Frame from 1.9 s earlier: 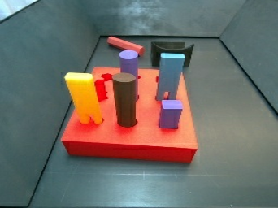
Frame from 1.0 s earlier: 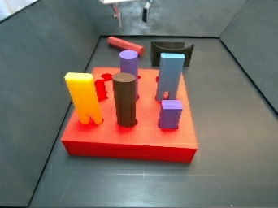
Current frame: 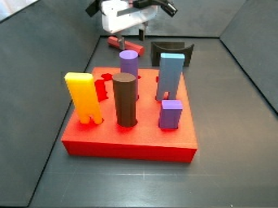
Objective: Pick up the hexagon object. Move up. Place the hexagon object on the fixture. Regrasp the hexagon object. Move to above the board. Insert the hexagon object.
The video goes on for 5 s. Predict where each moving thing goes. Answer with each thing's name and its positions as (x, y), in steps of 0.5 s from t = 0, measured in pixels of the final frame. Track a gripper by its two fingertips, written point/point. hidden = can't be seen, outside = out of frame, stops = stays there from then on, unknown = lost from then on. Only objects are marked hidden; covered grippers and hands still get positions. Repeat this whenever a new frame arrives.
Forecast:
red hexagonal peg: (126, 46) (126, 46) (125, 47) (124, 46) (125, 44) (125, 37) (124, 25) (124, 12) (126, 2) (136, 1) (155, 5)
gripper: (141, 41)/(125, 49) (140, 46)/(124, 54) (137, 51)/(127, 56) (134, 51)/(127, 55) (135, 51)/(128, 55) (136, 42)/(129, 46) (137, 32)/(129, 35) (137, 18)/(129, 20) (136, 0)/(128, 3) (147, 5)/(137, 7) (164, 11)/(151, 13)

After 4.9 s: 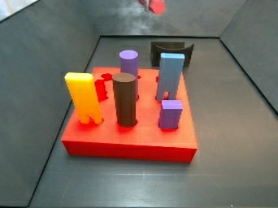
red hexagonal peg: (152, 4) (168, 8) (180, 4) (176, 7) (173, 9) (173, 12) (173, 25) (172, 41) (172, 45) stops
gripper: (161, 10)/(149, 12) (177, 14)/(163, 15) (188, 11)/(174, 12) (186, 9)/(171, 10) (186, 9)/(171, 9) (186, 9)/(172, 8) (183, 27)/(169, 26) (187, 44)/(162, 44) (194, 28)/(163, 28) (198, 4)/(165, 6) outside

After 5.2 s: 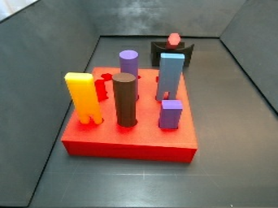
red hexagonal peg: (172, 45) (172, 45) (172, 45) (172, 45) (172, 45) (172, 45) (172, 45) (172, 45) (171, 39) (168, 22) (165, 9)
gripper: outside outside outside outside outside outside (195, 11)/(164, 10) (191, 34)/(163, 35) (182, 42)/(169, 42) (177, 21)/(164, 21) outside

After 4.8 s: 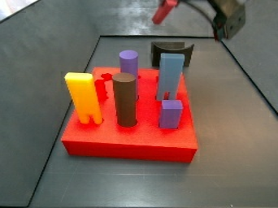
red hexagonal peg: (165, 9) hidden hidden hidden hidden hidden (134, 0) (119, 2) (109, 8) (106, 24) (106, 39)
gripper: (176, 7)/(161, 7) outside outside outside outside outside outside outside outside (117, 6)/(100, 3) (116, 27)/(102, 23)

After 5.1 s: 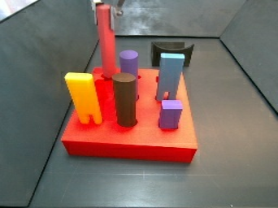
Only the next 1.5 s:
red hexagonal peg: (106, 42) (103, 45) (101, 44) (104, 53)
gripper: (116, 29)/(102, 25) (112, 33)/(98, 28) (110, 32)/(96, 28) (113, 42)/(99, 38)

